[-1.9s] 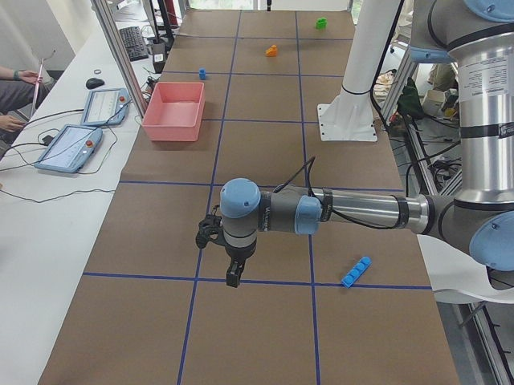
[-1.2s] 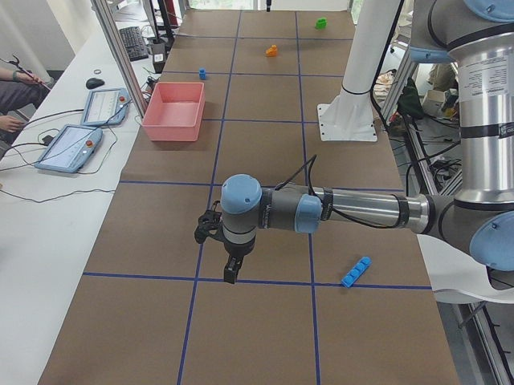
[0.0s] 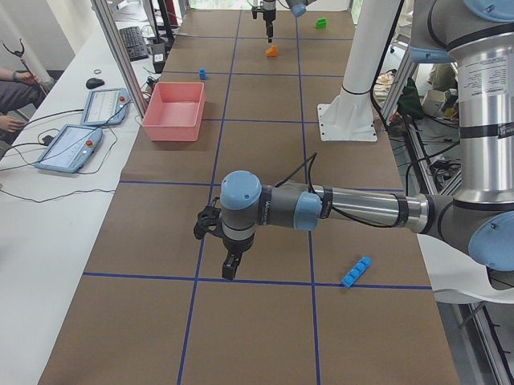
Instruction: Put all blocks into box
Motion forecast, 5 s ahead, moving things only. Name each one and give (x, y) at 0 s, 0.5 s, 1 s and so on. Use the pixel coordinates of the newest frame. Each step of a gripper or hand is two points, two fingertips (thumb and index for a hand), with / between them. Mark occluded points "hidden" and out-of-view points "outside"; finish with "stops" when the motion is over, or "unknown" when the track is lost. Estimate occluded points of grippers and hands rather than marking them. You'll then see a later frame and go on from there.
orange block: (271, 51) (271, 52) (271, 52) (258, 54) (242, 56) (227, 58) (211, 67) (195, 77) (185, 87) (189, 100) (191, 104)
hand on the right: (31, 75)/(37, 81) (32, 80)/(37, 87) (33, 86)/(36, 93) (33, 90)/(36, 97) (33, 93)/(37, 101) (34, 97)/(37, 104) (33, 100)/(36, 107) (31, 102)/(35, 110) (31, 103)/(35, 110) (34, 99)/(38, 105) (35, 97)/(40, 103)
hand on the left: (18, 120)/(24, 125) (20, 119)/(25, 124) (21, 118)/(26, 124) (22, 116)/(28, 121) (23, 113)/(30, 119) (25, 111)/(31, 116) (25, 111)/(30, 117) (24, 111)/(30, 118) (23, 108)/(28, 115) (19, 98)/(25, 103) (18, 95)/(23, 100)
robot's left gripper: (231, 275)/(242, 248) (232, 273)/(243, 246) (233, 273)/(244, 246) (233, 273)/(244, 246) (233, 271)/(244, 245) (233, 268)/(244, 243) (233, 267)/(245, 241) (232, 266)/(244, 240) (233, 267)/(244, 241) (231, 265)/(243, 240) (211, 248)/(227, 225)
robot's right gripper: (274, 46)/(273, 38) (277, 53)/(275, 45) (277, 54)/(276, 50) (265, 56)/(265, 53) (242, 59)/(242, 55) (214, 60)/(215, 57) (191, 61)/(192, 58) (185, 77)/(187, 74) (188, 86)/(190, 83) (186, 86)/(189, 79) (184, 71)/(189, 62)

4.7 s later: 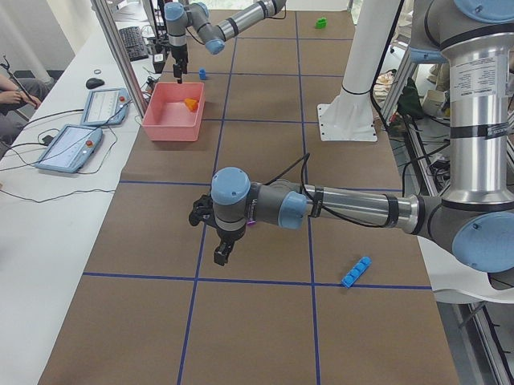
purple block: (248, 215) (248, 215) (248, 215) (248, 215) (248, 215) (245, 201) (239, 178) (233, 155) (214, 135) (192, 117) (178, 105)
hand on the right: (35, 98)/(39, 103) (35, 97)/(40, 102) (35, 95)/(40, 101) (35, 92)/(40, 98) (35, 89)/(40, 94) (32, 87)/(38, 92) (29, 85)/(34, 89) stops
hand on the left: (18, 94)/(23, 99) (18, 96)/(23, 101) (18, 98)/(22, 103) (16, 95)/(21, 100) (15, 92)/(20, 96) (12, 90)/(18, 94) (8, 88)/(13, 93) stops
robot's left gripper: (225, 260)/(238, 235) (208, 241)/(225, 220) (222, 220)/(239, 202) (235, 211)/(251, 197) (242, 215)/(257, 202) (247, 215)/(257, 207) (248, 205)/(253, 199) (236, 166)/(237, 158) (218, 124)/(218, 118) (193, 111)/(192, 105) (174, 113)/(173, 108)
robot's right gripper: (183, 82)/(188, 73) (188, 64)/(193, 55) (211, 46)/(214, 38) (232, 37)/(233, 29) (233, 37)/(234, 29) (233, 37)/(234, 29) (233, 37)/(234, 29) (232, 38)/(233, 30) (225, 41)/(224, 34) (217, 46)/(216, 38) (211, 49)/(211, 41)

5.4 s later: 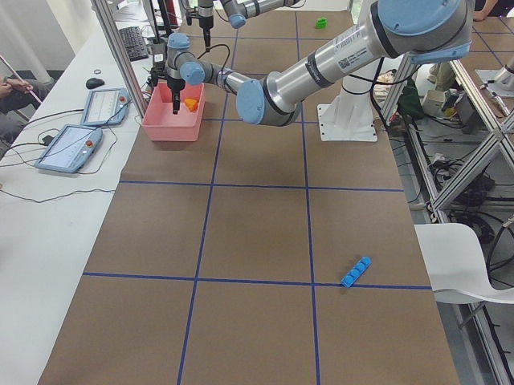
small blue block: hidden hidden hidden hidden hidden hidden (180, 81) (176, 95) (171, 110) stops
robot's left gripper: (175, 114)/(174, 104) (187, 114)/(188, 100) (190, 113)/(191, 99) (193, 113)/(193, 98) (194, 112)/(195, 97) (196, 113)/(196, 98) (200, 129)/(204, 114) (201, 138)/(206, 122) (214, 155)/(218, 137) (238, 187)/(245, 168) (284, 241)/(289, 219)
robot's right gripper: (212, 51)/(211, 43) (207, 57)/(207, 48) (202, 73)/(203, 64) (205, 79)/(205, 72) (198, 73)/(199, 70) (179, 68)/(182, 65) (179, 81)/(182, 79) (185, 88)/(193, 80) (200, 76)/(206, 67) (225, 56)/(227, 47) (240, 45)/(241, 36)

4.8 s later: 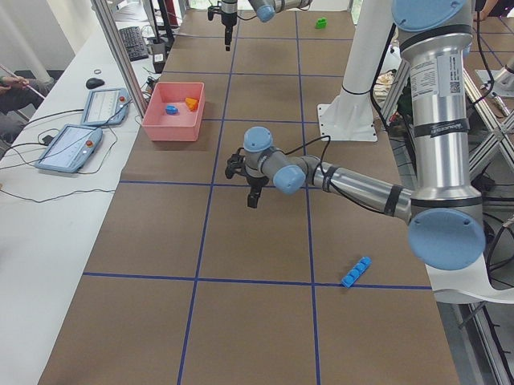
hand on the left: (6, 87)/(10, 91) (5, 88)/(10, 91) (4, 89)/(9, 92) (4, 88)/(9, 92) (8, 90)/(15, 94) (15, 92)/(23, 98) (18, 98)/(26, 105) (21, 105)/(28, 112) (23, 111)/(30, 118) stops
robot's left gripper: (265, 219)/(272, 199) (318, 279)/(317, 253) (346, 297)/(334, 270) (346, 289)/(333, 264) (352, 292)/(343, 267) (356, 297)/(350, 274) (355, 293)/(350, 274) (354, 290)/(350, 272) (355, 288)/(350, 269) (358, 288)/(353, 268) (359, 289)/(355, 268)
robot's right gripper: (235, 48)/(237, 39) (244, 42)/(245, 33) stops

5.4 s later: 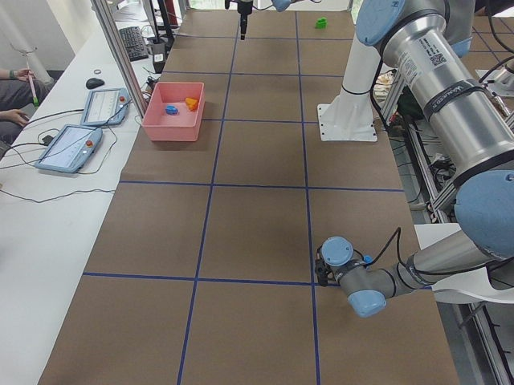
long blue block: (356, 272) hidden hidden hidden hidden hidden (224, 100) (201, 99) (179, 99) (177, 106) (175, 112)
robot's left gripper: (360, 290)/(356, 269) (359, 286)/(357, 272) (357, 268)/(356, 259) (337, 218)/(337, 209) (291, 176)/(291, 168) (256, 139)/(255, 131) (224, 105)/(223, 97) (192, 96)/(190, 89) (177, 103)/(175, 97) (190, 103)/(187, 90) (204, 124)/(204, 109)
robot's right gripper: (246, 40)/(247, 31) (246, 40)/(247, 31) (247, 40)/(247, 31) (251, 35)/(251, 26) (262, 24)/(260, 16) (271, 14)/(267, 6) (276, 10)/(272, 3) (278, 10)/(274, 3) (279, 10)/(275, 3) (281, 11)/(277, 4) (294, 14)/(290, 7)

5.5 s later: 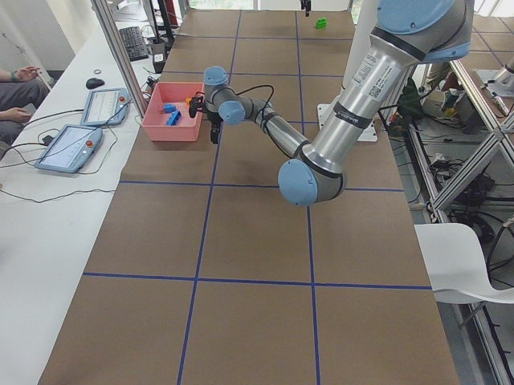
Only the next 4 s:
green block: (320, 23) (320, 23) (320, 23) (313, 23) (304, 22) (295, 21) (270, 13) (241, 6) (219, 21)
robot's left gripper: (217, 144)/(220, 128) (220, 142)/(223, 125) (221, 139)/(225, 122) (223, 136)/(227, 120) (224, 137)/(228, 121) (230, 147)/(235, 130) (227, 169)/(237, 153) (218, 197)/(231, 179) (217, 227)/(230, 207)
robot's right gripper: (315, 19)/(311, 12) (326, 22)/(322, 16) (329, 24)/(325, 19) (330, 25)/(327, 23) (325, 25)/(323, 23) (303, 23)/(301, 21) (272, 10)/(271, 8) (245, 8)/(245, 5) (222, 24)/(223, 21)

